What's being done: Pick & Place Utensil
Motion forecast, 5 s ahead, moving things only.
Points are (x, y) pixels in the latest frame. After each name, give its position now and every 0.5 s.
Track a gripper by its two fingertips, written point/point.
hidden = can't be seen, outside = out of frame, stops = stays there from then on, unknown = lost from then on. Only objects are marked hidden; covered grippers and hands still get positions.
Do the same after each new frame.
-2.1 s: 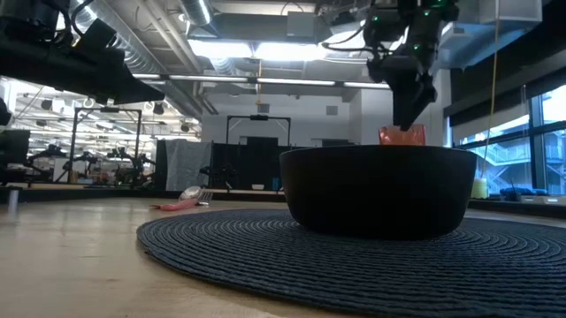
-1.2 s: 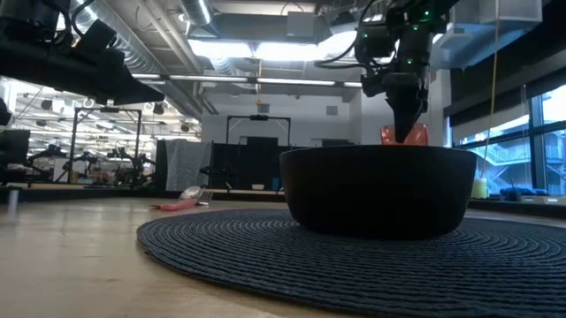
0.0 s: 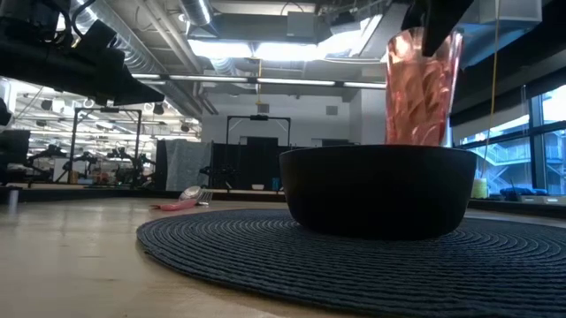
pink translucent cup: (421, 97) (451, 112) (465, 135) (466, 143) stops
robot's right gripper: (429, 44)/(428, 45) (466, 64)/(465, 65) (475, 77)/(473, 78) (475, 88)/(474, 89) (478, 101)/(472, 104) (480, 90)/(464, 100) (430, 32)/(421, 46) (419, 32)/(410, 42) (374, 45)/(371, 48) (344, 67)/(345, 69) (335, 118)/(339, 119)

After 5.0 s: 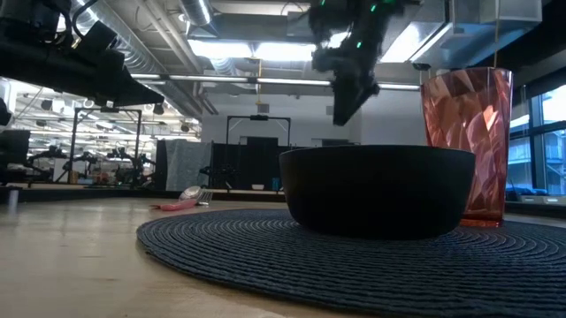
red straw: hidden hidden hidden hidden hidden hidden (320, 201) (320, 201) (320, 201) (310, 192) (294, 94)
robot's right gripper: (335, 118)/(339, 119) (310, 151)/(317, 154) (309, 166)/(316, 169) (316, 181)/(323, 183) (318, 199)/(325, 201) (311, 190)/(318, 191) (303, 175)/(309, 175) (310, 195)/(316, 196) (313, 202)/(317, 202) (306, 187)/(306, 187) (271, 70)/(271, 70)

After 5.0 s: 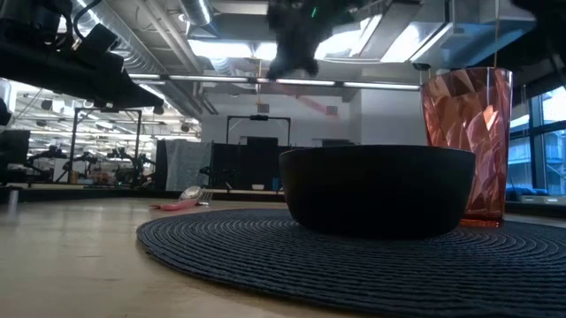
red straw: (294, 94) (356, 4) (404, 5) (434, 21) (453, 60) (451, 74) (451, 78) (449, 85) (446, 92) (444, 99) (445, 100)
robot's right gripper: (271, 70)/(271, 70) outside outside outside outside (442, 9)/(442, 9) (443, 17)/(442, 18) (444, 16)/(441, 18) (445, 15)/(443, 18) (452, 5)/(436, 21) outside

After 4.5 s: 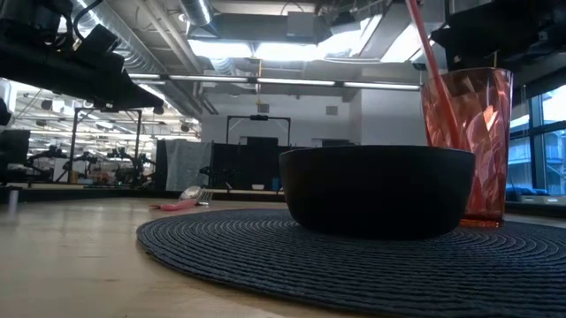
robot's left gripper: (163, 104)/(163, 103) (163, 104)/(163, 104) (163, 103)/(163, 103) (163, 103)/(163, 103) (163, 104)/(163, 104) (163, 104)/(163, 104) (163, 104)/(163, 104) (163, 104)/(163, 104) (163, 104)/(163, 104) (166, 105)/(166, 105) (189, 118)/(189, 118)
robot's right gripper: (452, 5)/(436, 21) outside outside (470, 9)/(470, 9) (467, 21)/(467, 21) (468, 21)/(466, 22) (468, 21)/(466, 22) (464, 26)/(463, 27) stops

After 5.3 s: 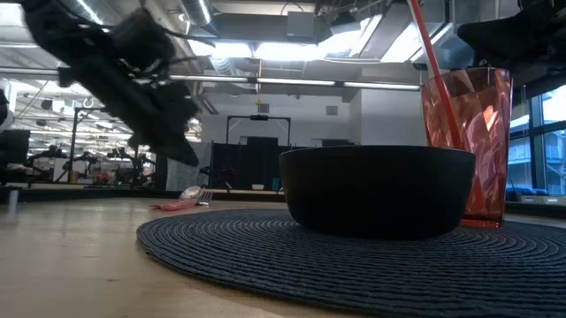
fork with pink handle: (187, 203) (187, 203) (187, 203) (187, 203) (190, 203) (199, 203) (205, 202) (206, 202) (206, 202) (207, 202) (213, 189)
spoon with orange-red handle: (179, 199) (179, 199) (179, 199) (178, 199) (173, 200) (167, 200) stops
robot's left gripper: (198, 163)/(198, 163) (202, 177)/(211, 178) (185, 196)/(198, 199) (189, 205)/(199, 210) (192, 209)/(195, 211) (199, 204)/(200, 206) (218, 180)/(218, 180) (230, 181)/(232, 182) (217, 205)/(222, 209) (218, 214)/(218, 215) (232, 184)/(232, 184)

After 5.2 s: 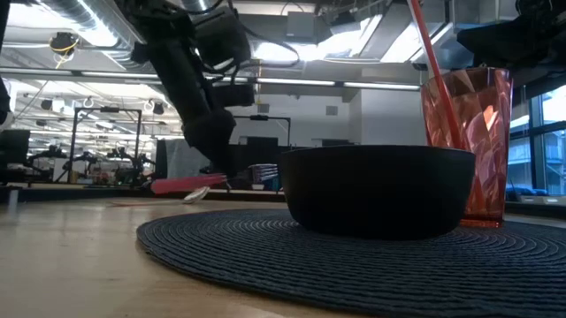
fork with pink handle: (216, 179) (230, 152) (273, 95) (322, 123) (330, 127) (333, 151) (333, 157) (340, 167) (357, 175) stops
robot's left gripper: (236, 174)/(236, 174) (243, 153)/(243, 153) (275, 87)/(275, 88) (326, 112)/(325, 112) (330, 115)/(329, 115) (327, 137)/(327, 138) (327, 135)/(321, 139) (317, 145)/(309, 150) (301, 90)/(299, 94) (241, 108)/(241, 108) (189, 153)/(189, 153)

